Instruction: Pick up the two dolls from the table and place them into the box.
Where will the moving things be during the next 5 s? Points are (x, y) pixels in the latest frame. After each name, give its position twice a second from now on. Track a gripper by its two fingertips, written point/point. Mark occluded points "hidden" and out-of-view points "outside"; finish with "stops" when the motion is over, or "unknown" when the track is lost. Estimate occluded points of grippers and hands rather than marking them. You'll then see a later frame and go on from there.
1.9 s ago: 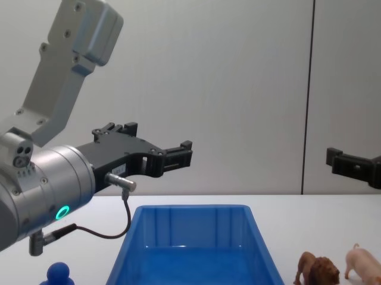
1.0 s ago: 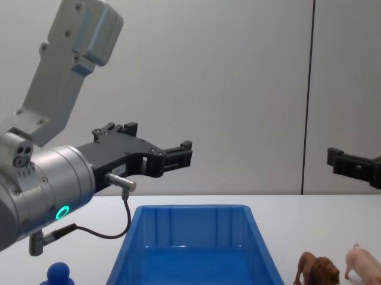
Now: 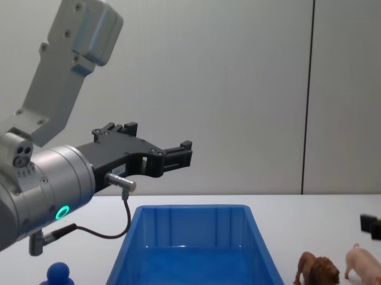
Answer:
pink toy pig: (369, 268) (369, 268) (369, 268) (369, 268) (364, 252) (340, 212) (289, 175) (211, 227) (175, 273) stops
robot's right gripper: (362, 225)/outside (359, 261)/outside (353, 283)/outside outside (357, 274)/(373, 271) (336, 220)/(351, 216) (285, 175)/(299, 170) (232, 183)/(253, 175) (230, 188)/(265, 173) (275, 199)/(311, 185) (297, 234)/(334, 219)

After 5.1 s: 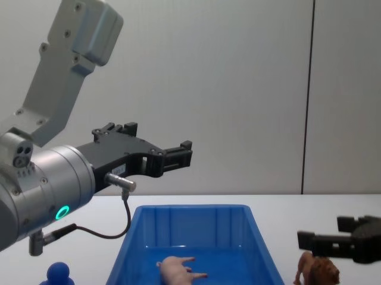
pink toy pig: (177, 275) (177, 275) (177, 275) (177, 275) (177, 275) (177, 275) (164, 275) (152, 274) stops
brown toy lion: (318, 273) (318, 273) (321, 271) (320, 257) (295, 225) (256, 187) (182, 258) (179, 261) stops
robot's left gripper: (134, 132)/(184, 150) (134, 132)/(184, 150) (133, 132)/(184, 150) (134, 132)/(184, 150) (134, 132)/(184, 150) (134, 132)/(184, 150) (134, 132)/(184, 150) (134, 132)/(184, 150) (132, 133)/(183, 152) (99, 146)/(150, 168) (48, 184)/(100, 207)
robot's right gripper: (299, 241)/(336, 226) (304, 274)/(343, 257) (308, 281)/(336, 270) (312, 270)/(330, 263) (294, 211)/(311, 204) (248, 172)/(265, 166) (223, 183)/(255, 173) (262, 190)/(298, 178) (300, 200)/(336, 187) (312, 203)/(347, 188) (315, 203)/(351, 189)

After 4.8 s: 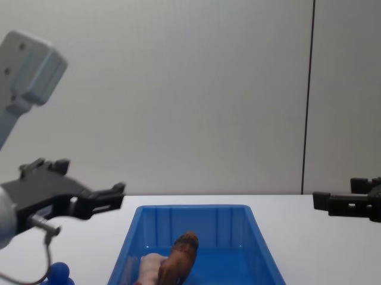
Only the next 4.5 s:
brown toy lion: (179, 261) (179, 261) (179, 261) (179, 261) (179, 261) (179, 261) (179, 261) (197, 269) (225, 282) (227, 284)
blue toy figure: (58, 278) (58, 278) (58, 278) (58, 278) (58, 278) (61, 261) (89, 213) (142, 208) (181, 258) (197, 268)
robot's left gripper: (66, 168)/(117, 191) (29, 211)/(81, 233) (26, 245)/(77, 266) (31, 265)/(80, 284) (43, 277)/outside (48, 268)/(70, 277) (77, 204)/(94, 212) (144, 152)/(178, 168) (173, 126)/(221, 149) (179, 114)/(228, 137)

